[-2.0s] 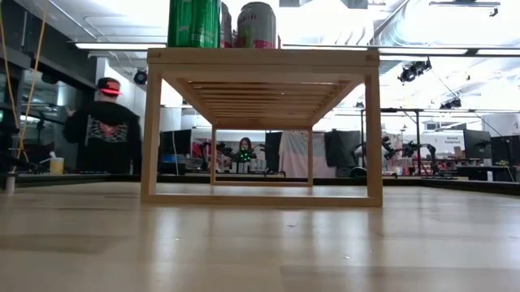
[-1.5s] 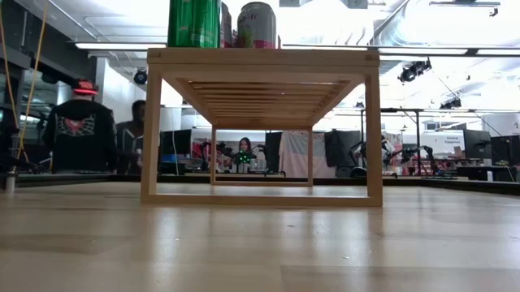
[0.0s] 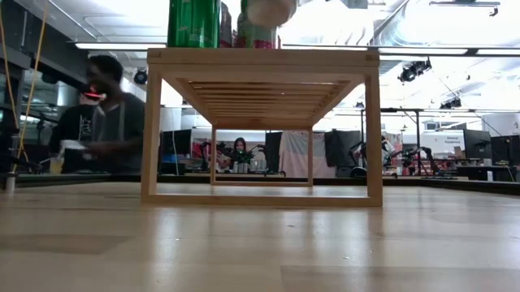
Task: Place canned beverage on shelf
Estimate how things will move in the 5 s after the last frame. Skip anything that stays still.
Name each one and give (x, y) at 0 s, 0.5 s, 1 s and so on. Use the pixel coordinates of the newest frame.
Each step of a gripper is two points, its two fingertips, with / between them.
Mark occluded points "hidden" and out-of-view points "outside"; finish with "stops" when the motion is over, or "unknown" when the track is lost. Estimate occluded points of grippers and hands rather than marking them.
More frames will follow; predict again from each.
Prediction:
green soda can: (269, 0) (265, 10) (258, 15) stops
robot's right gripper: outside outside/(259, 7) outside/(250, 19) outside/(245, 18) outside outside outside outside outside outside outside

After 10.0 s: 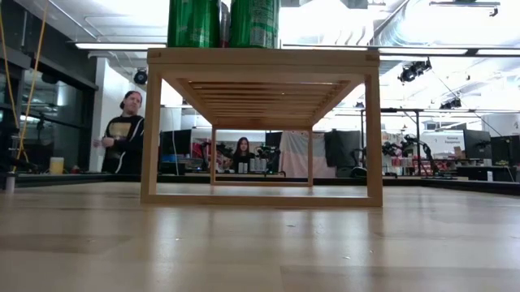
green soda can: hidden hidden (367, 0) (333, 7) (305, 13) (304, 14) (303, 17) (301, 19) stops
robot's right gripper: outside outside outside outside/(322, 9) outside/(303, 26) outside/(303, 27) outside/(303, 31) outside/(303, 32) outside/(304, 37) stops

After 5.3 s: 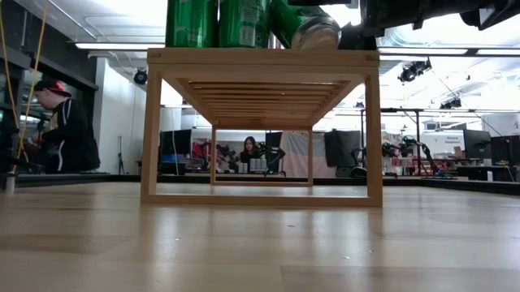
green soda can: (301, 21) (301, 21) (301, 22) (309, 12) (315, 6) hidden hidden hidden hidden hidden (308, 9)
robot's right gripper: outside/(305, 40) (294, 0)/(304, 39) (295, 4)/(303, 35) outside/(318, 5) outside outside outside outside outside outside outside

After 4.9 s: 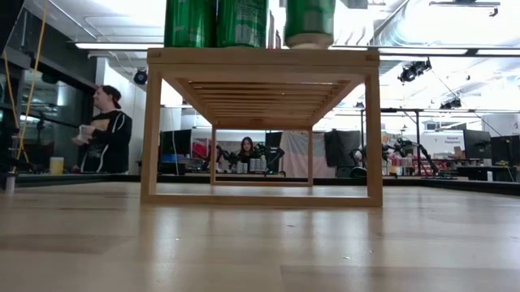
green soda can: (310, 8) (302, 11) stops

